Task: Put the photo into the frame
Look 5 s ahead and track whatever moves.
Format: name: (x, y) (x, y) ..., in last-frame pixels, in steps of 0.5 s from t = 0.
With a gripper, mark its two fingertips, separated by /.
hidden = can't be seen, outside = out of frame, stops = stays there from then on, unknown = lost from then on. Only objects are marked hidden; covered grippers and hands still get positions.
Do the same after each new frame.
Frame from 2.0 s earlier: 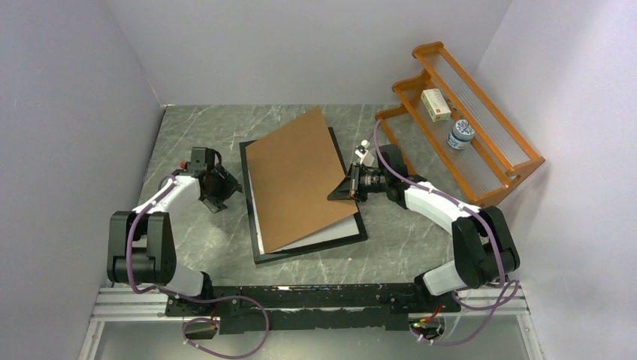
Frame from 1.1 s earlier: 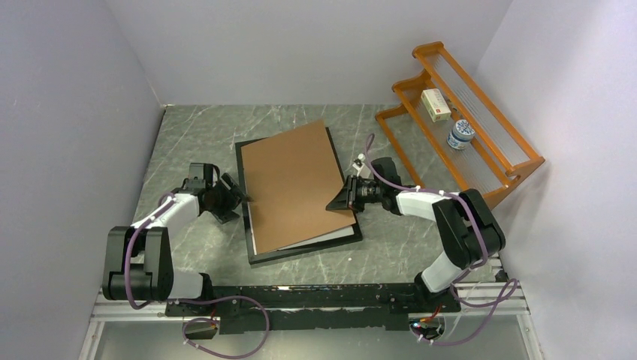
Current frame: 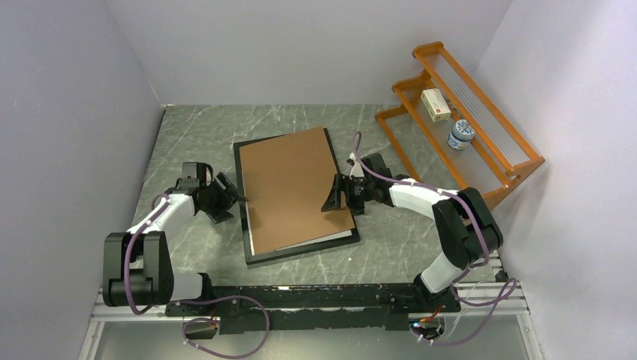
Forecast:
robot's left gripper: (233, 215)/(247, 200) (232, 216)/(247, 201) (232, 218)/(246, 203) (231, 218)/(246, 203) (238, 215)/(251, 201) (243, 209)/(254, 196) (239, 219)/(251, 206) (245, 217)/(253, 210) (248, 216)/(256, 210) (248, 222)/(260, 212) (248, 222)/(260, 213)
robot's right gripper: (322, 209)/(338, 213) (328, 213)/(343, 215) (328, 210)/(350, 209) (333, 202)/(357, 201) (334, 201)/(356, 203) (337, 212)/(352, 215) (341, 209)/(361, 212) (314, 204)/(324, 204) (308, 209)/(319, 210) (332, 175)/(349, 179) (347, 190)/(369, 192)

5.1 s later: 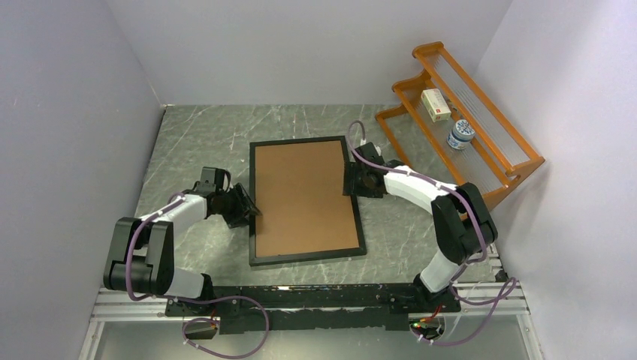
black picture frame: (303, 198) (306, 197) (310, 195) (312, 194) stops
brown backing board: (303, 198) (306, 197) (310, 195) (312, 194) stops
robot's left gripper: (249, 222)/(261, 213) (258, 222)/(267, 216) (257, 222)/(263, 218) (265, 224)/(268, 221) stops
robot's right gripper: (347, 193)/(368, 195) (352, 195)/(370, 195) (306, 198)/(312, 198) (273, 231)/(274, 231) (270, 234)/(271, 234) (272, 232)/(272, 232) (276, 227)/(276, 227) (274, 231)/(275, 231) (275, 232)/(275, 233) (282, 228)/(282, 228) (284, 220)/(285, 220)

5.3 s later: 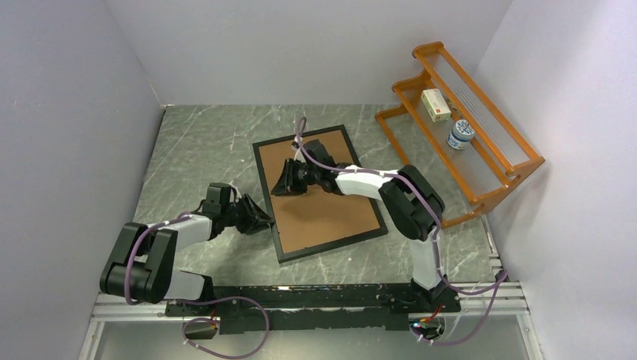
robot's left gripper: (268, 225)/(273, 220) (270, 225)/(274, 221) (270, 225)/(274, 221) (271, 225)/(274, 221) (271, 225)/(274, 221) (270, 225)/(274, 221) (269, 224)/(273, 221) (259, 221)/(268, 213) (257, 197)/(269, 189) (265, 192)/(269, 189) (269, 202)/(272, 199)
robot's right gripper: (272, 194)/(275, 194) (268, 196)/(269, 196) (267, 197)/(267, 197) (271, 194)/(272, 195) (272, 196)/(273, 196) (272, 197)/(273, 198) (273, 195)/(277, 196) (295, 195)/(299, 196) (302, 203)/(306, 204) (299, 203)/(304, 203) (273, 190)/(276, 190)

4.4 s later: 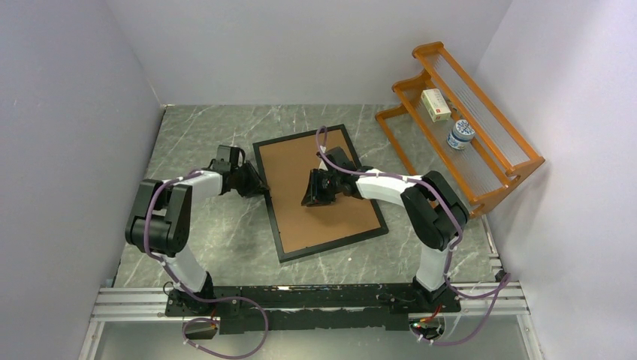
black picture frame: (316, 190) (320, 196) (325, 198) stops
brown backing board: (316, 190) (320, 196) (325, 198) stops
robot's left gripper: (265, 192)/(269, 189) (268, 200)/(272, 197) (274, 207)/(277, 204) (276, 208)/(278, 206) stops
robot's right gripper: (302, 204)/(306, 204) (277, 191)/(280, 192) (263, 182)/(265, 183) (267, 179)/(269, 179) (274, 176)/(276, 177) (273, 181)/(274, 181) (271, 178)/(272, 178) (272, 178)/(273, 178) stops

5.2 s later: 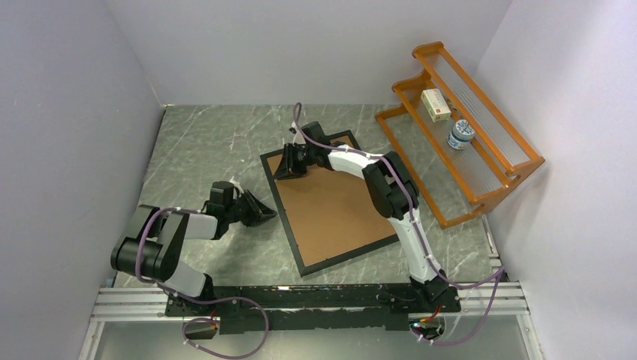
black picture frame: (329, 199) (329, 199) (328, 200) (325, 201) (315, 201) (300, 201) stops
brown backing board: (329, 199) (329, 199) (328, 200) (325, 201) (315, 201) (300, 201) stops
robot's left gripper: (274, 215)/(276, 214) (271, 220)/(273, 218) (256, 229)/(270, 217) (266, 210)/(281, 198) (265, 190)/(280, 180) (266, 165)/(279, 158) (236, 163)/(252, 151) (210, 219)/(223, 203) (214, 231)/(217, 227) (209, 225)/(215, 217) (217, 223)/(220, 219)
robot's right gripper: (277, 179)/(280, 180) (307, 172)/(314, 173) (357, 168)/(379, 174) (365, 190)/(386, 200) (352, 210)/(371, 218) (314, 238)/(330, 243) (320, 232)/(337, 235) (271, 218)/(279, 218) (236, 228)/(237, 228) (231, 231)/(232, 231) (234, 227)/(237, 227)

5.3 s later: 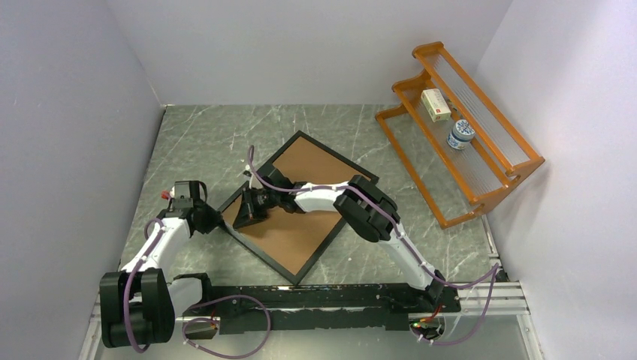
robot's right gripper: (234, 226)/(235, 226) (233, 225)/(233, 225) (232, 226)/(233, 226) (230, 226)/(233, 226) (231, 228)/(232, 228) (232, 228)/(233, 228) (231, 226)/(232, 226) (234, 224)/(234, 224) (235, 225)/(236, 225) (234, 224)/(238, 224) (251, 205)/(258, 205)

